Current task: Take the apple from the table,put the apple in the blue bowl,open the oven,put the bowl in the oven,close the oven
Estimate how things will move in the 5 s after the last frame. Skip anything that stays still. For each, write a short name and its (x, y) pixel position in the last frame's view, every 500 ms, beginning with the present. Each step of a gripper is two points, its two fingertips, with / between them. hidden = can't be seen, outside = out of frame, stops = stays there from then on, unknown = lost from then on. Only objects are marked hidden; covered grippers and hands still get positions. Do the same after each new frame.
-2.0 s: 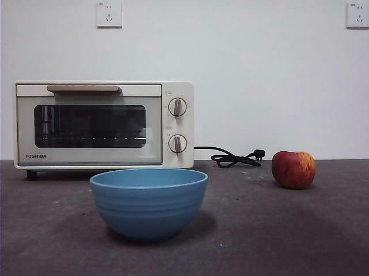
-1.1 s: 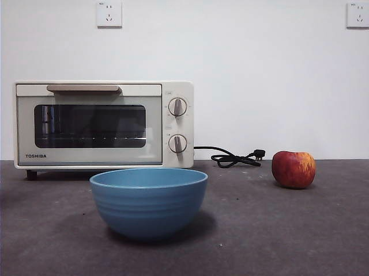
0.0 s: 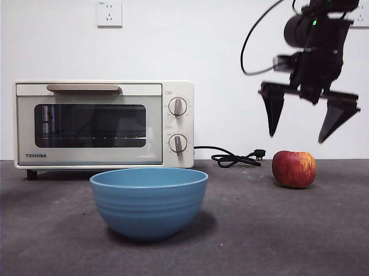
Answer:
red apple: (293, 170) (294, 170) (301, 166) (277, 111) (176, 99) (155, 126) (149, 158) (155, 189) (144, 194) stops
left gripper: outside outside outside outside outside outside outside outside (10, 78)/(15, 75) (58, 65)/(61, 63) (81, 79)/(84, 77)
right gripper: (272, 136)/(320, 143) (268, 171)/(317, 175) (278, 172)/(321, 173) (250, 119)/(299, 121) (143, 107)/(204, 109) (119, 138)/(186, 135) (110, 170)/(179, 166) (103, 164)/(177, 169) (159, 115)/(189, 123) (262, 132)/(266, 133) (287, 112)/(291, 114)

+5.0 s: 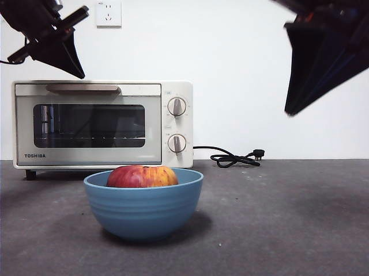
red apple: (144, 194) (144, 194) (144, 194) (144, 194) (144, 194) (144, 194) (144, 194) (144, 194) (144, 194) (146, 190) (134, 166)
blue bowl: (145, 204) (145, 204) (145, 204) (145, 204) (145, 204) (145, 204) (145, 204) (145, 204) (145, 204) (147, 201) (133, 176)
toaster oven door with glass window: (89, 125) (89, 125) (89, 125) (85, 125) (81, 137) (77, 159) (77, 172) stops
left gripper: (81, 79)/(84, 76) (84, 89)/(87, 87) (79, 85)/(82, 84) (72, 90)/(76, 88) (55, 122)/(59, 120) (36, 172)/(41, 170) (28, 195)/(34, 192) (19, 93)/(27, 90) outside outside outside
right gripper: (287, 113)/(291, 115) (289, 89)/(294, 93) (292, 90)/(297, 95) (275, 79)/(280, 83) (270, 75)/(274, 79) (270, 75)/(274, 79) (268, 76)/(272, 81) (219, 96)/(237, 111) (188, 145)/(216, 156) (189, 177)/(208, 185) (178, 167)/(183, 170)

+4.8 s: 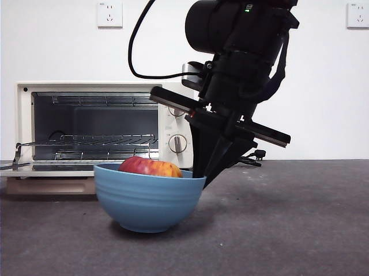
red apple: (149, 185) (116, 142) (93, 108) (113, 111) (123, 119) (119, 122) (125, 121) stops
blue bowl: (149, 197) (114, 150) (89, 113) (110, 114) (119, 122) (117, 126) (120, 126) stops
right gripper: (197, 185)/(202, 189) (155, 145)/(159, 148) (124, 114)/(127, 116) (139, 116)/(142, 117) (145, 124)/(148, 125) (142, 123)/(157, 128) (143, 93)/(164, 97) (160, 55)/(173, 56) outside outside outside

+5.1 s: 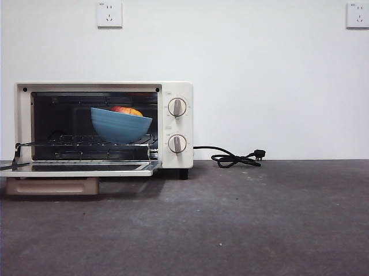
blue bowl: (121, 125) (121, 125) (123, 124) (125, 119) (127, 119) stops
toaster oven door with glass window: (77, 172) (77, 172) (77, 168) (81, 145) (86, 129) (90, 125) stops
left gripper: outside outside outside outside outside (41, 44)/(43, 42) (39, 18)/(42, 16) outside outside outside outside

